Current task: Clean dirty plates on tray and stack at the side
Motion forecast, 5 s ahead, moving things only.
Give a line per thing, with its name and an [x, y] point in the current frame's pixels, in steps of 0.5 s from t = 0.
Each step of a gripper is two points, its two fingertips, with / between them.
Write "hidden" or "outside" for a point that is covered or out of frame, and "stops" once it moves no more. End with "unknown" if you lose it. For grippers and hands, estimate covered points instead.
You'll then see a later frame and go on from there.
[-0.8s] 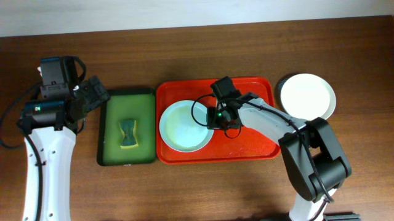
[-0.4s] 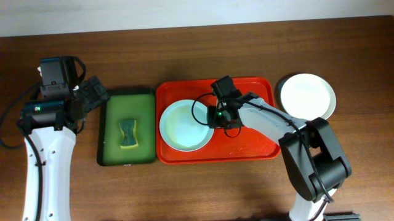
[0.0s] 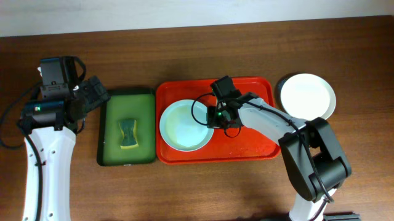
light blue plate: [187, 125] [171, 106] [148, 87] [128, 72] [135, 70] [192, 88] [291, 91] [318, 93] [308, 98] stops
robot's right gripper: [213, 123]/[213, 123] [219, 103]/[219, 103] [173, 91]/[173, 91] [149, 61]/[149, 61] [151, 58]/[152, 58] [217, 88]/[217, 88] [342, 97]/[342, 97] [338, 105]/[345, 111] [288, 95]/[315, 101] [284, 96]/[311, 100] [276, 107]/[315, 90]

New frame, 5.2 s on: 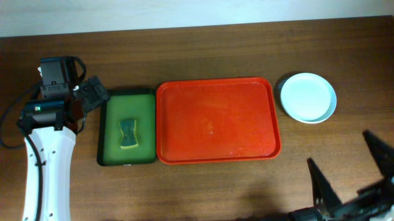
robot's left gripper: [66, 109]/[98, 90] [66, 109]/[98, 90] [66, 109]/[98, 90] [66, 109]/[98, 90] [66, 109]/[98, 90] [51, 144]/[90, 127] [56, 144]/[99, 151] [99, 136]/[129, 135] [97, 144]/[130, 140] stops
robot's right gripper: [307, 154]/[358, 129] [266, 133]/[303, 118] [254, 141]/[284, 128] [268, 134]/[301, 128] stops

